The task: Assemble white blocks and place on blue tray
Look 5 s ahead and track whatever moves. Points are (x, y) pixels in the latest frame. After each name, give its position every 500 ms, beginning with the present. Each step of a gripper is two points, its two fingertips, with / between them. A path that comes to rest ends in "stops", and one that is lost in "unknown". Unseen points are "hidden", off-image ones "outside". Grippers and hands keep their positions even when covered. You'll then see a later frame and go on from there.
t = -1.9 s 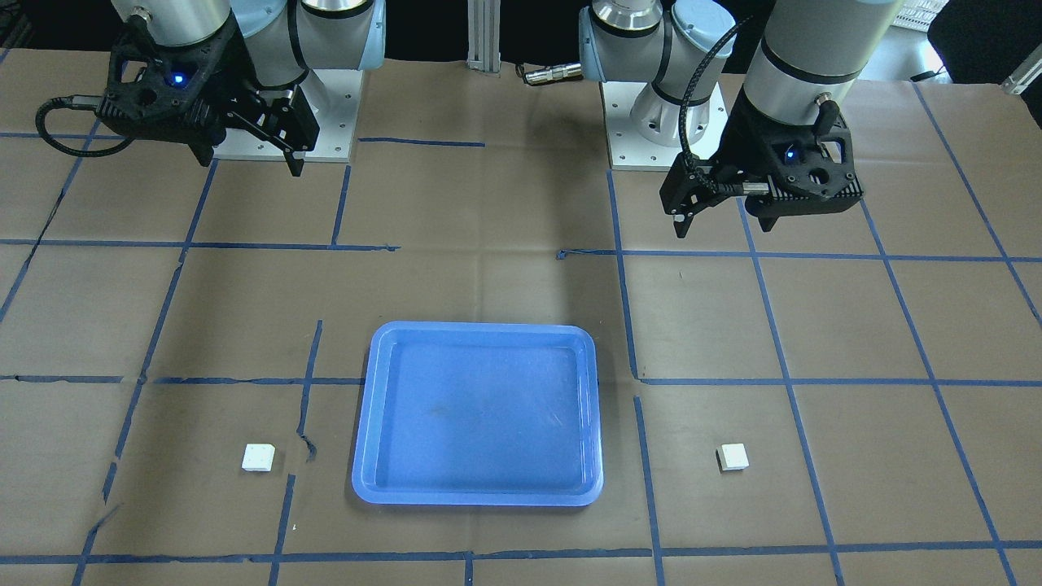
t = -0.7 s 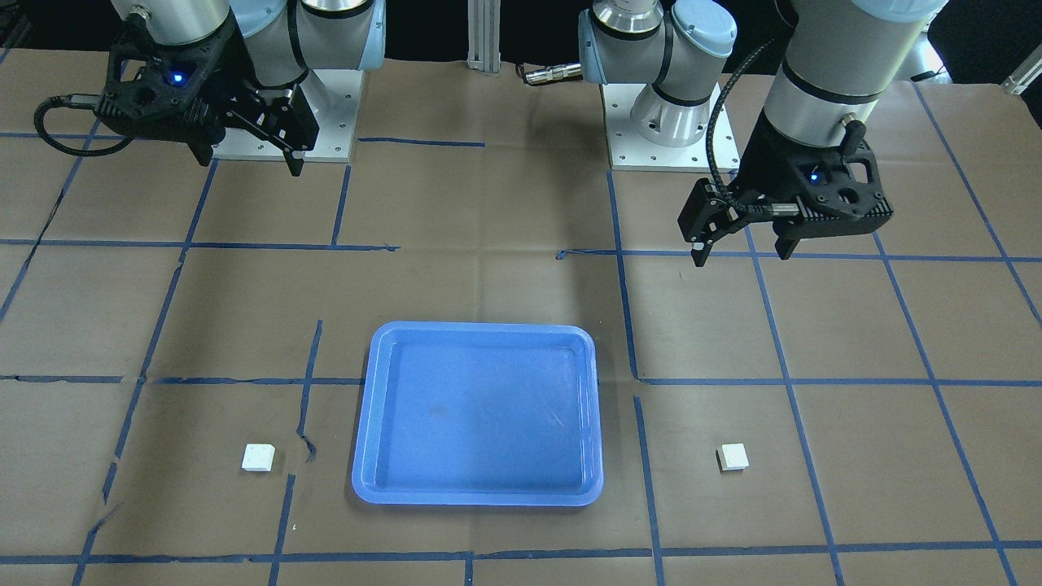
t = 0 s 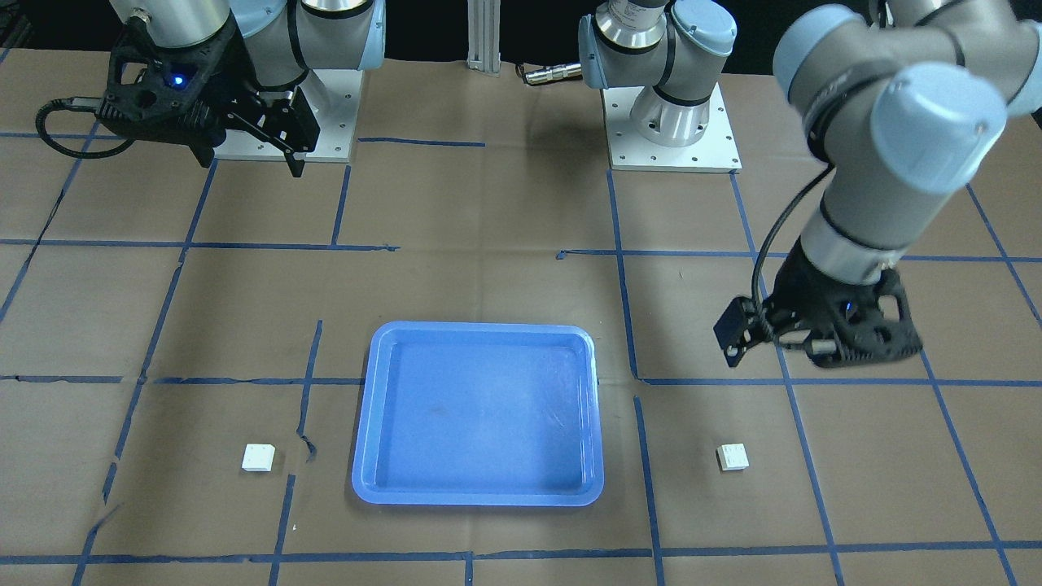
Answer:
small white block: (733, 457) (733, 457) (733, 457) (733, 457) hidden hidden hidden hidden (526, 412) (515, 409) (503, 406)
robot's left gripper: (800, 380)/(729, 386) (779, 448)/(714, 452) (762, 455)/(703, 459) (754, 459)/(703, 461) (743, 466)/(720, 466) (740, 461)/(715, 454) (700, 462)/(683, 441) (594, 442)/(592, 419) (524, 422)/(527, 400) (503, 420)/(506, 399) (496, 415)/(498, 394)
robot's right gripper: (297, 172)/(214, 163) (295, 171)/(212, 162) (297, 169)/(214, 163) (293, 163)/(211, 188) (254, 185)/(196, 242) (210, 251)/(185, 326) (200, 322)/(180, 399) (209, 362)/(194, 435) (233, 384)/(217, 450) (241, 411)/(226, 474) (250, 414)/(237, 475)

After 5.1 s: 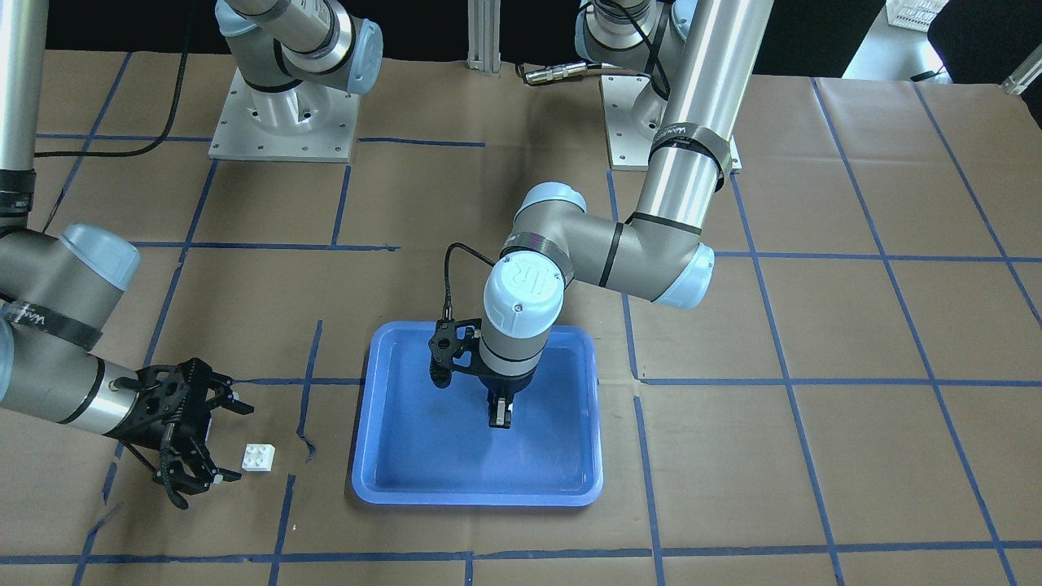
small white block: (257, 457) (257, 457) (259, 452) (258, 452) (260, 455) (275, 453) (339, 433) (408, 411) (466, 393) stops
robot's left gripper: (496, 414)/(497, 393) (493, 414)/(495, 365) (530, 376)/(524, 316) (613, 335)/(585, 276) (677, 298)/(618, 252) (738, 250)/(663, 220) (753, 227)/(674, 214) (762, 211)/(684, 212) stops
robot's right gripper: (251, 414)/(239, 475) (256, 413)/(244, 474) (261, 423)/(252, 470) (262, 437)/(257, 463) (253, 450)/(247, 474) (269, 444)/(263, 469) (357, 416)/(353, 441) (443, 389)/(440, 413) (462, 384)/(460, 406) stops

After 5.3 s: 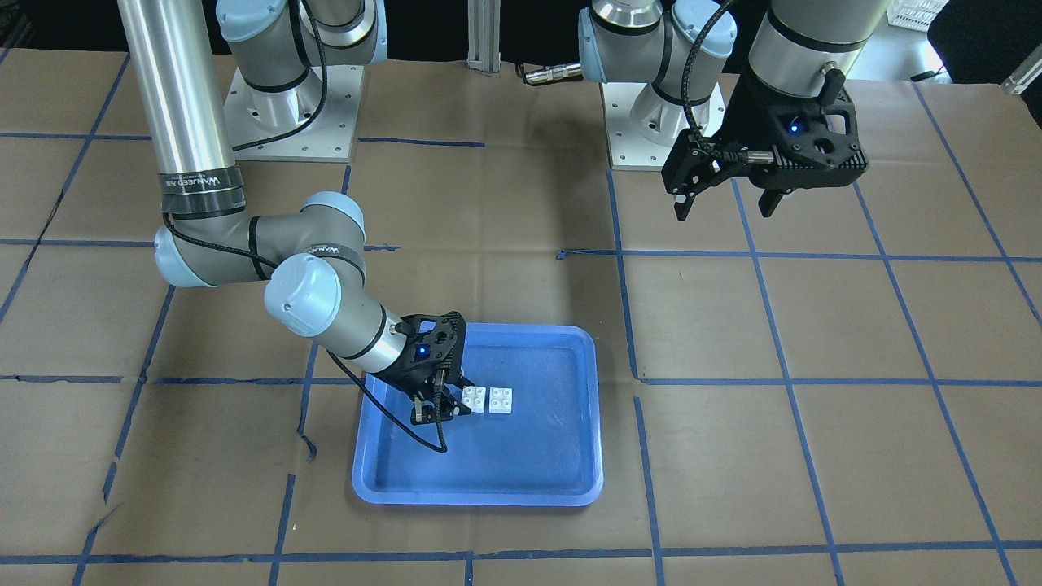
robot's right gripper: (470, 388)/(467, 409) (474, 389)/(472, 410) (475, 388)/(472, 409) (475, 385)/(472, 411) (475, 383)/(471, 413) (472, 369)/(461, 420) (437, 340)/(412, 398) (362, 310)/(303, 354) (313, 253)/(235, 264) (302, 187)/(221, 189) (289, 185)/(208, 184)

